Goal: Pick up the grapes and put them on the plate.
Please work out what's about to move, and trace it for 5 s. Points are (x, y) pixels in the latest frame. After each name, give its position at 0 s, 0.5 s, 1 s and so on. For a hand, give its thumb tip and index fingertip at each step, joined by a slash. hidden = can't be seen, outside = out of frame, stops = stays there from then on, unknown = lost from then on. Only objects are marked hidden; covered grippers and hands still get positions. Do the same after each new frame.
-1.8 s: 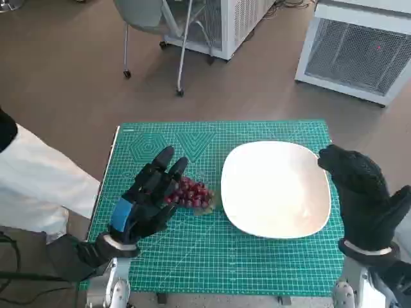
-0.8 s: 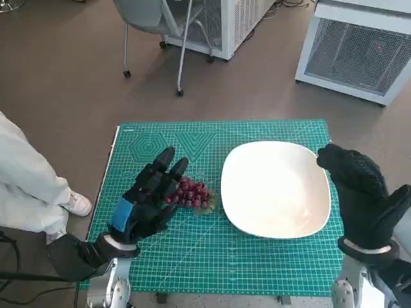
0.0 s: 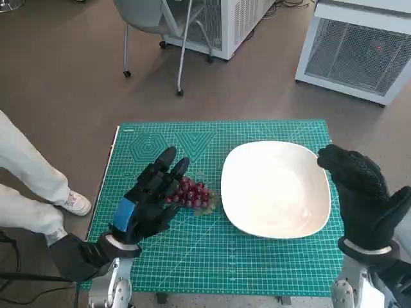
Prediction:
left black-gloved robot hand: (177, 207)/(187, 159) (177, 207)/(187, 159) (177, 207)/(187, 159) (182, 214)/(186, 158) (185, 213)/(192, 155) (190, 209)/(200, 153) (191, 206)/(202, 156) (191, 204)/(202, 161) (190, 202)/(199, 166) (188, 201)/(196, 170) (187, 200)/(194, 174)

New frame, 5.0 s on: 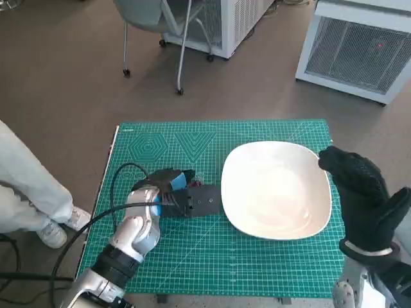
bunch of red grapes: (186, 193) (186, 193) (188, 191) (188, 190) (185, 187) (183, 181) (181, 174) (181, 160) (196, 156) (221, 157) (281, 152)
left black-gloved robot hand: (187, 200)/(194, 174) (187, 199)/(194, 173) (188, 200)/(197, 172) (189, 200)/(199, 171) (186, 197)/(198, 171) (184, 192)/(197, 165) (182, 186)/(197, 158) (179, 175)/(201, 140) (195, 170)/(217, 136) (224, 170)/(240, 140) (278, 164)/(307, 132)

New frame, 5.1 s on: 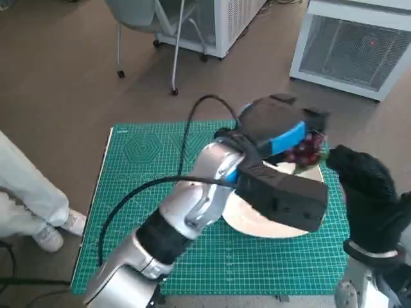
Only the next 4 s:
bunch of red grapes: (295, 150) (297, 158) (297, 160) (293, 174) (286, 196) (285, 196) (286, 197) stops
left black-gloved robot hand: (290, 163)/(322, 130) (293, 171)/(322, 139) (295, 173)/(323, 141) (294, 180)/(320, 147) (296, 180)/(324, 137) (291, 175)/(318, 121) (250, 174)/(271, 123) (208, 174)/(224, 126) (175, 174)/(187, 128)
right black-gloved robot hand: (410, 192)/(339, 148) (410, 197)/(346, 148) (410, 198)/(347, 148) (410, 199)/(347, 149) (410, 198)/(346, 149) (410, 193)/(343, 149) (409, 192)/(339, 148) (408, 190)/(335, 147) (408, 189)/(332, 146)

